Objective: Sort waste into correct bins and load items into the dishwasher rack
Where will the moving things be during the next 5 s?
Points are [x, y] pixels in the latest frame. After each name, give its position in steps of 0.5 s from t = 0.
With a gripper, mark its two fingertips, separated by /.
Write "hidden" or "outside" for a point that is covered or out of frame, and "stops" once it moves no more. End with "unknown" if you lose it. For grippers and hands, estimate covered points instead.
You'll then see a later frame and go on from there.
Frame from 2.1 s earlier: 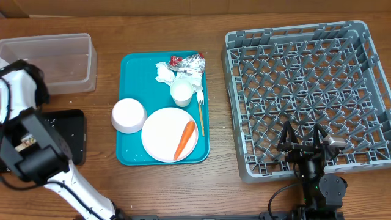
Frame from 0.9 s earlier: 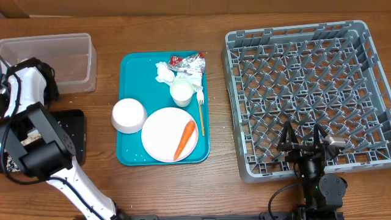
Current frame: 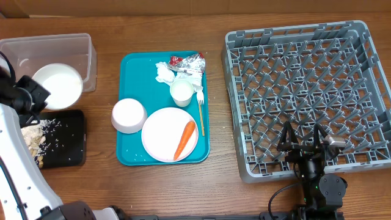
white bowl: [57, 86] [114, 42] [136, 49] [140, 60] [138, 70] stops
robot's left gripper: [44, 103]/[44, 103] [101, 54]/[102, 54] [126, 60]/[126, 60] [125, 71]/[125, 71] [121, 78]/[126, 74] [125, 69]/[132, 64] [111, 65]/[125, 56] [91, 96]/[125, 77] [106, 127]/[136, 110] [160, 128]/[185, 127] [169, 131]/[190, 132]

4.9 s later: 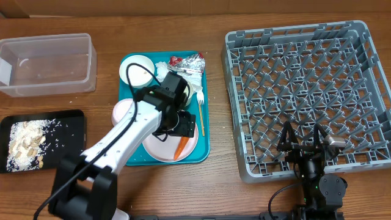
orange carrot: [185, 140] [185, 140] [185, 140] [185, 140] [180, 140] [177, 141] [144, 122] [93, 123] [62, 139] [60, 141] [63, 140]
robot's left gripper: [169, 131]/[191, 132] [171, 135]/[192, 139] [171, 136]/[189, 141] [172, 137]/[188, 141] [175, 139]/[184, 141] [174, 140]/[180, 142] [145, 119]/[152, 118] [83, 120]/[89, 115] [54, 140]/[57, 134] [49, 148]/[51, 141] [53, 158]/[58, 136]

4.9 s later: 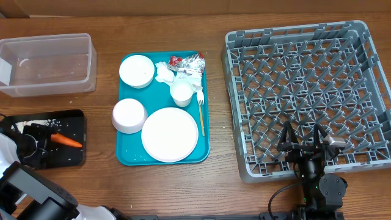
robot's left gripper: [51, 156]/[56, 135] [47, 137]/[53, 113] [90, 120]/[108, 98] [122, 130]/[147, 115] [147, 139]/[176, 133] [119, 139]/[151, 130] [95, 134]/[126, 119] [77, 148]/[101, 123] [79, 146]/[104, 122] [77, 145]/[100, 120] [77, 144]/[100, 119]
robot's right gripper: [287, 122]/[316, 124] [287, 122]/[316, 124] [287, 122]/[316, 124] [287, 122]/[316, 124] [287, 122]/[316, 124] [287, 122]/[316, 124] [287, 122]/[316, 124] [266, 133]/[277, 130] [260, 148]/[265, 135] [270, 159]/[282, 138] [268, 130]/[282, 114]

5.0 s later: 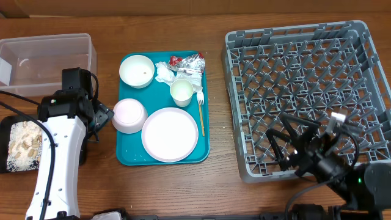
robot's right gripper: [268, 130]/[282, 114] [231, 116]/[246, 101] [180, 120]/[207, 107] [177, 128]/[206, 121] [176, 134]/[204, 131] [182, 137]/[203, 138] [186, 140]/[203, 143] [186, 140]/[202, 143] [184, 142]/[200, 144] [184, 143]/[199, 146] [188, 144]/[195, 145]

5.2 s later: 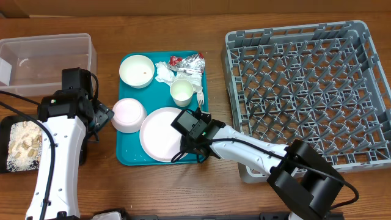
pale pink plate: [168, 134] [170, 136] [172, 137] [187, 120] [290, 57] [323, 34] [314, 39] [306, 41] [305, 41] [301, 58] [299, 65]
robot's right gripper: [190, 145]/[195, 145] [197, 142]/[198, 142] [199, 140]/[199, 140] [221, 120]/[221, 120] [327, 73]/[328, 73] [349, 54]/[350, 54] [337, 50]/[337, 50] [330, 50]/[330, 50] [332, 47]/[332, 47] [322, 54]/[326, 54] [275, 52]/[309, 54]

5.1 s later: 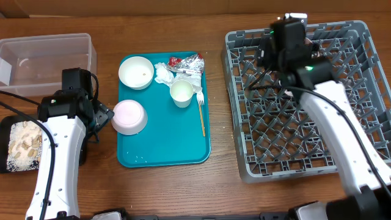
robot's left gripper: [77, 145]/[100, 120] [77, 145]/[100, 120] [77, 145]/[100, 120] [77, 145]/[100, 120] [77, 145]/[100, 120] [77, 142]/[100, 117] [87, 134]/[110, 110] [100, 121]/[125, 105] [108, 120]/[132, 106] [113, 119]/[136, 105] [116, 121]/[139, 108]
robot's right gripper: [264, 49]/[300, 51] [207, 76]/[230, 73] [177, 98]/[206, 92] [161, 109]/[190, 102] [167, 107]/[197, 103] [184, 102]/[215, 98] stops

